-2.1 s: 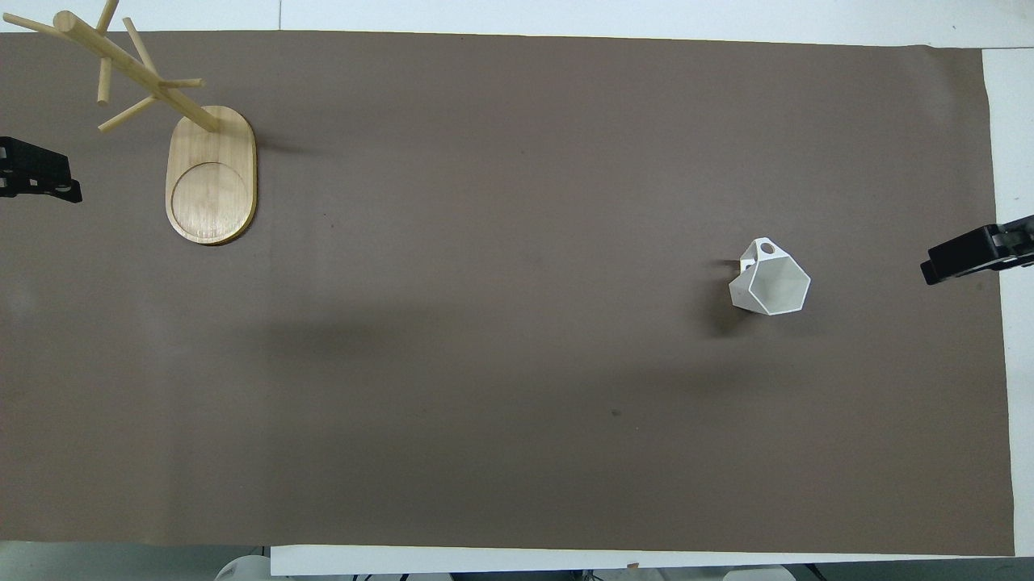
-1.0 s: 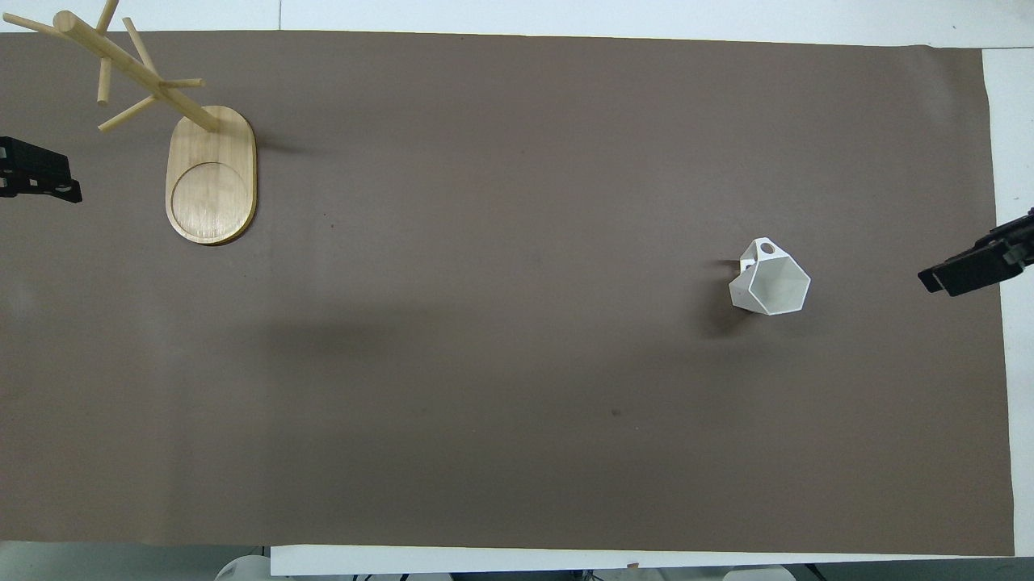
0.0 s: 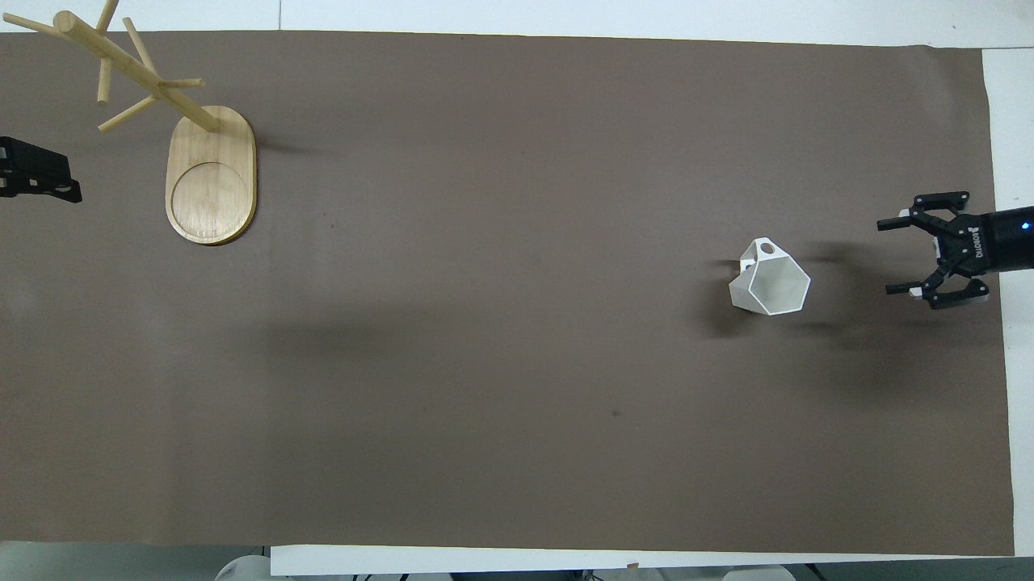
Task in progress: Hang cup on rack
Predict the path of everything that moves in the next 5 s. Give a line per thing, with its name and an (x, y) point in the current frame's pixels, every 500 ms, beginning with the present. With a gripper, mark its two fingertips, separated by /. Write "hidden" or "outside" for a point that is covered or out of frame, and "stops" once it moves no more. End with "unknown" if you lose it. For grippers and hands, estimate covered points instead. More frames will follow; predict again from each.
white hexagonal cup: (769, 279) (769, 279) (769, 279) (769, 279) (769, 280) (754, 275) (681, 225) (559, 209) (516, 205) stops
robot's left gripper: (66, 191)/outside (66, 191)/outside (66, 191)/outside (66, 191)/outside (66, 191)/outside (67, 191)/outside (74, 182)/outside (285, 179)/(206, 205) (437, 168)/(368, 200) (481, 185)/(418, 222) (497, 211)/(452, 243)
robot's right gripper: (875, 227)/(883, 285) (803, 256)/(810, 312) (771, 254)/(779, 310) (761, 258)/(770, 315) (746, 264)/(757, 320) (732, 271)/(743, 316) (656, 216)/(664, 265) (540, 197)/(544, 247) (501, 197)/(501, 248) stops

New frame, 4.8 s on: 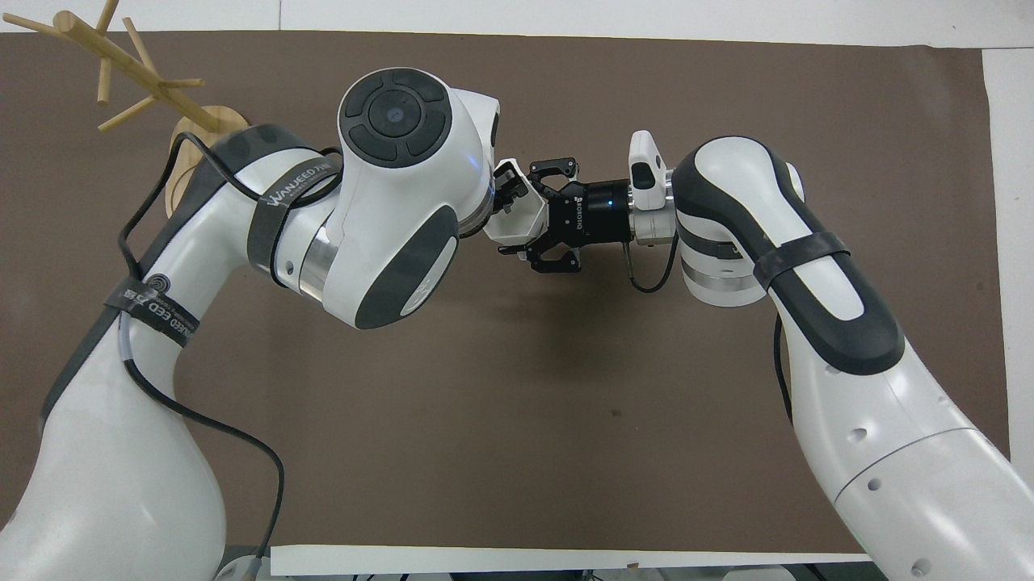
white hexagonal cup: (512, 205) (512, 205) (507, 205) (427, 160) (357, 94) (299, 117) (242, 103) (213, 110) (207, 98) (202, 110) (202, 113)
robot's left gripper: (498, 204)/(441, 241) (486, 218)/(472, 229) (483, 221)/(479, 224) (409, 184)/(406, 187) (336, 115)/(334, 119) (274, 130)/(271, 132) (216, 117)/(213, 119) (192, 127)/(189, 130) (174, 134)/(157, 153) (147, 201)/(90, 233) (78, 212)/(0, 236)
robot's right gripper: (501, 195)/(501, 246) (500, 196)/(500, 246) (499, 196)/(499, 247) (633, 183)/(637, 243) (816, 180)/(817, 240) (922, 196)/(881, 247) (1009, 236)/(930, 249) outside/(961, 263) outside/(947, 271) stops

